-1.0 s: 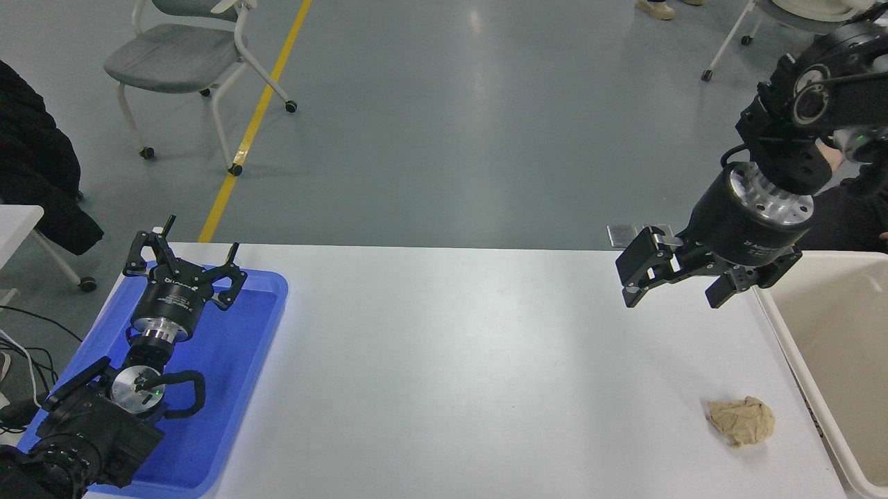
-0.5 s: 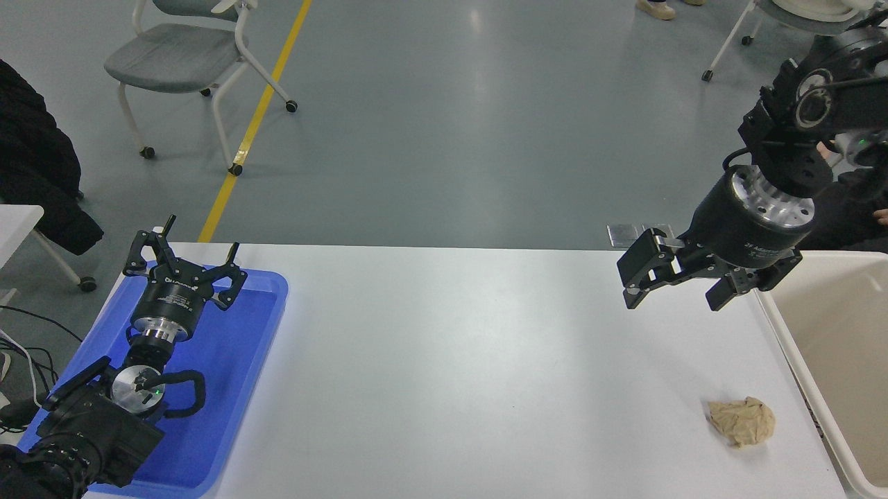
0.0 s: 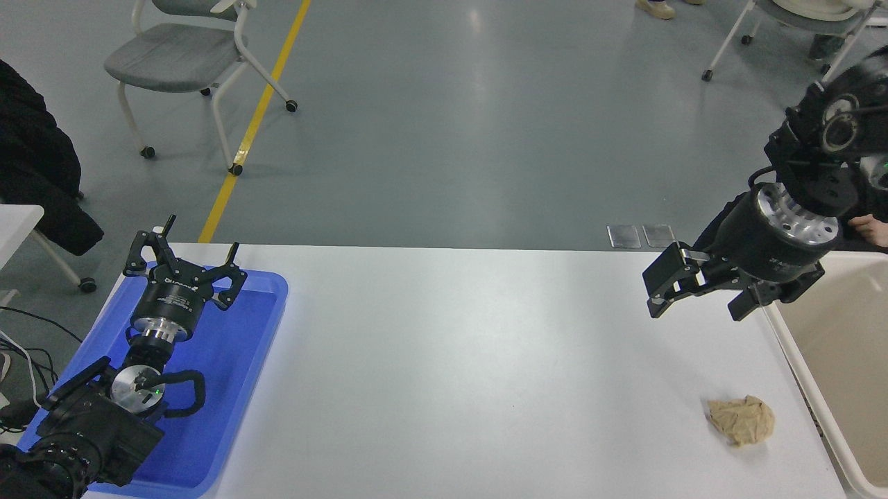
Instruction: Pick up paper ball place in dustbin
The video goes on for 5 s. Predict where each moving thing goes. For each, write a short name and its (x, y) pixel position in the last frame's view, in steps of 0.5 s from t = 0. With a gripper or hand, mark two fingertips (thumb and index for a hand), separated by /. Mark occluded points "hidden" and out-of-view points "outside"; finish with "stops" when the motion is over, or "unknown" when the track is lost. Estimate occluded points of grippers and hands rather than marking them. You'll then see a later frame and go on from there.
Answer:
crumpled brown paper ball: (741, 421) (741, 421) (741, 421) (741, 421) (742, 422) (752, 405) (802, 336) (842, 290) hidden hidden hidden
human hand on the left: outside (810, 171)/(802, 165) (825, 144)/(817, 141) (820, 161)/(812, 155) (816, 166)/(808, 161) stops
human hand on the right: (848, 220)/(856, 229) outside (880, 225)/(875, 231) (863, 220)/(856, 229) (860, 216)/(852, 225) (859, 214)/(861, 225) (858, 213)/(864, 228) (850, 210)/(862, 226) (857, 216)/(850, 223) stops
robot's right gripper: (662, 312)/(737, 316) (721, 349)/(791, 355) (739, 389)/(804, 397) (729, 411)/(791, 421) (747, 417)/(747, 417) (753, 401)/(753, 401) (806, 324)/(806, 324) (850, 274)/(850, 274) outside outside outside

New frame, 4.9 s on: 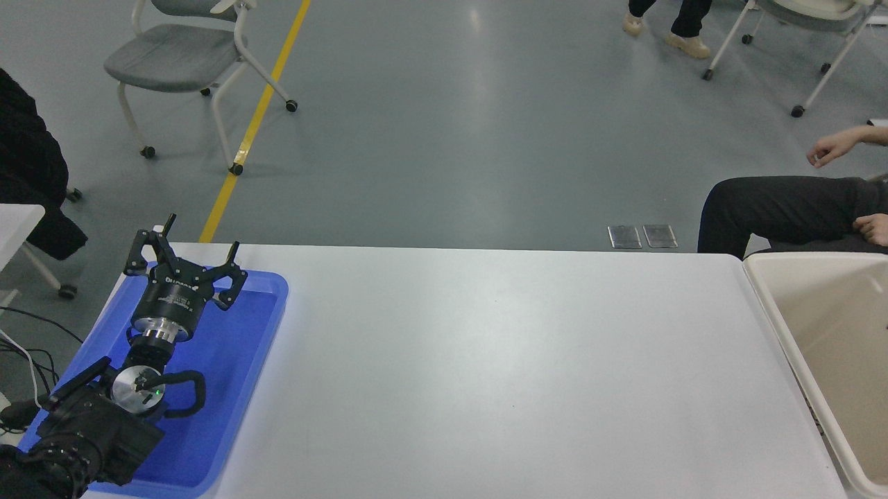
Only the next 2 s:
human hand on the right: (859, 218)/(852, 226) (852, 209)/(845, 218) (852, 212)/(842, 219) (845, 207)/(836, 207) (834, 198)/(830, 187)
robot's right gripper: outside (838, 350)/outside (838, 347)/outside (806, 264)/(832, 313) (713, 187)/(684, 239)

